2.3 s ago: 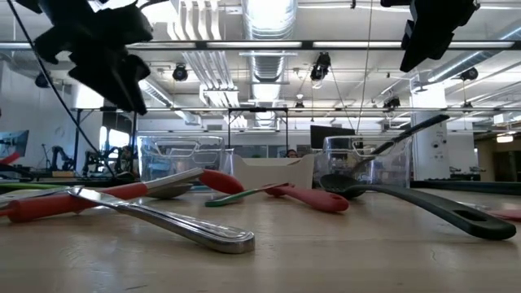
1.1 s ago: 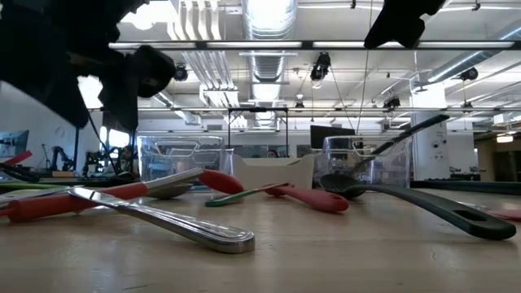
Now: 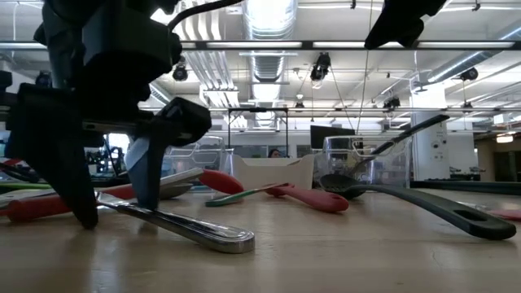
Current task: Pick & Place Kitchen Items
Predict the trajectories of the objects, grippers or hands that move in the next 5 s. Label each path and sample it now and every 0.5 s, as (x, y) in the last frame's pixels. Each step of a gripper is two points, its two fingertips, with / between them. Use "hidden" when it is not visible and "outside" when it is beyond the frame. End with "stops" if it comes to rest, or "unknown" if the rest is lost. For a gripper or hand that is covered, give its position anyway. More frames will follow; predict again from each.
silver butter knife: (163, 218) (165, 215) (223, 54) (271, 48) (291, 93) (291, 113) (290, 132) (289, 152) hidden hidden hidden
robot's left gripper: (150, 222)/(95, 233) (146, 212)/(133, 214) (213, 67)/(207, 67) (260, 60)/(258, 62) (284, 102)/(284, 102) (286, 133)/(286, 133) (280, 154)/(280, 154) (278, 160)/(278, 160) (278, 163)/(278, 163) (282, 144)/(282, 144) (271, 101)/(271, 101)
robot's right gripper: (370, 45)/(369, 47) (370, 46)/(369, 48) (370, 46)/(369, 48) (363, 52)/(363, 54) (377, 42)/(378, 43) (387, 47)/(388, 47) stops

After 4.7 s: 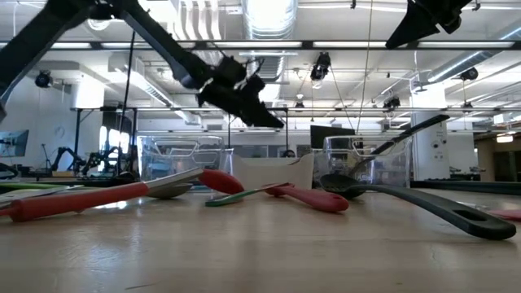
green silicone spatula: (59, 189) (59, 189) (59, 189) (59, 189) (59, 189) (59, 189) (59, 189) (62, 188) (79, 182) (99, 157) (147, 106)
robot's left gripper: (283, 124)/(283, 123) (257, 90)/(256, 90) (217, 97)/(217, 95) (190, 98)/(190, 97) (133, 132)/(131, 131) (107, 160)/(106, 160) (89, 183)/(85, 186) (81, 194)/(77, 198) (97, 189)/(97, 189) (100, 163)/(100, 163) (159, 103)/(159, 103)
robot's right gripper: (387, 48)/(388, 48) (385, 46)/(385, 47) (377, 66)/(377, 66) (377, 102)/(377, 102) (374, 91)/(374, 91) stops

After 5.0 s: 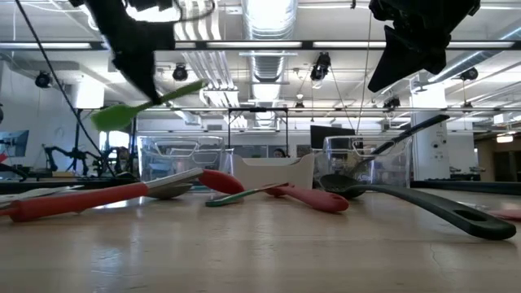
green silicone spatula: (147, 106) (198, 97) (195, 135) (194, 148) (192, 160) (190, 170) (187, 180) stops
robot's left gripper: (159, 103)/(159, 103) (205, 93)/(206, 93) (201, 132)/(202, 131) (207, 155)/(208, 155) (198, 159)/(199, 159) (194, 176)/(196, 175) (199, 155)/(206, 152) (206, 103)/(212, 101) (205, 77)/(209, 73) (202, 74)/(205, 70) (201, 77)/(204, 73)
robot's right gripper: (372, 90)/(372, 90) (372, 90)/(372, 90) (371, 90)/(371, 90) (370, 89)/(371, 89) (371, 90)/(371, 90) (371, 90)/(371, 90) (371, 90)/(371, 90) (375, 94)/(377, 95) (362, 106)/(373, 121) (362, 159)/(379, 172) (348, 202)/(369, 208)

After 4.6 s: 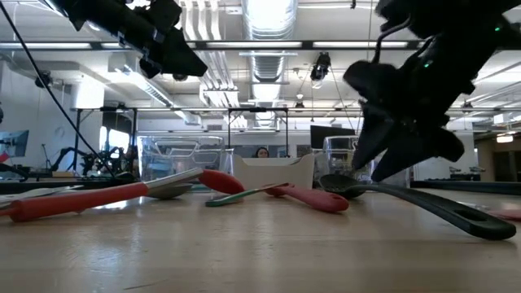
black slotted spoon: (418, 202) (412, 194) (408, 166) (406, 107) (407, 85) (410, 87) (410, 92) (398, 114) (397, 128) (397, 142) (396, 148)
robot's left gripper: (202, 74)/(205, 70) (201, 78)/(204, 74) (201, 84)/(203, 80) (199, 86)/(202, 83) (200, 86)/(203, 82) (200, 86)/(203, 82) (200, 86)/(203, 82) (199, 89)/(201, 86) (201, 87)/(203, 83) (201, 87)/(203, 83) (203, 83)/(205, 79)
robot's right gripper: (355, 168)/(373, 179) (349, 203)/(370, 209) (360, 201)/(365, 203) (335, 122)/(340, 126) (369, 69)/(373, 70) (383, 86)/(386, 88) (374, 118)/(378, 119) (367, 139)/(370, 140) (371, 154)/(375, 155) (366, 150)/(379, 152) (358, 116)/(368, 121)

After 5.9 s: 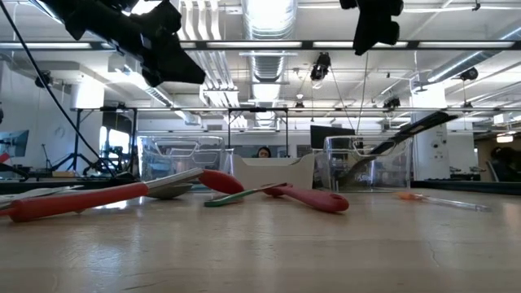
knife with teal and white handle: (18, 198) (18, 198) (18, 198) (18, 198) (18, 198) (18, 198) (18, 198) (18, 198) (18, 198) (17, 206) (48, 141)
robot's left gripper: (202, 81)/(203, 77) (198, 87)/(199, 82) (195, 91)/(196, 86) (190, 97)/(190, 93) (161, 124)/(163, 119) (114, 137)/(110, 135) (52, 117)/(41, 114) (29, 174)/outside (27, 214)/outside (7, 210)/outside (26, 160)/(19, 160)
robot's right gripper: (357, 47)/(359, 54) (375, 35)/(373, 41) (415, 37)/(410, 45) (502, 59)/(488, 69) (497, 57)/(484, 66) (404, 30)/(396, 37) (386, 37)/(379, 43) (374, 8)/(369, 16) stops

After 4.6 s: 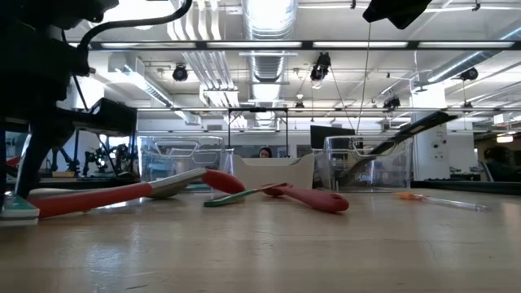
knife with teal and white handle: (17, 208) (55, 125) (217, 55) (261, 81) (288, 110) (293, 134) (292, 153) (291, 161) stops
robot's left gripper: (8, 207)/outside (49, 139)/(42, 138) (208, 71)/(206, 71) (264, 79)/(263, 79) (285, 123)/(284, 124) (281, 153)/(281, 153) (277, 163)/(277, 164) (279, 146)/(279, 147) (272, 61)/(271, 59) (237, 38)/(236, 36) (171, 82)/(168, 81)
robot's right gripper: (375, 11)/(370, 18) (375, 11)/(369, 19) (373, 6)/(369, 13) (387, 45)/(383, 49) (389, 50)/(385, 54) (399, 75)/(394, 78) (398, 74)/(394, 77) (398, 73)/(394, 76) (394, 63)/(390, 67) (387, 43)/(382, 47) (431, 49)/(427, 55)

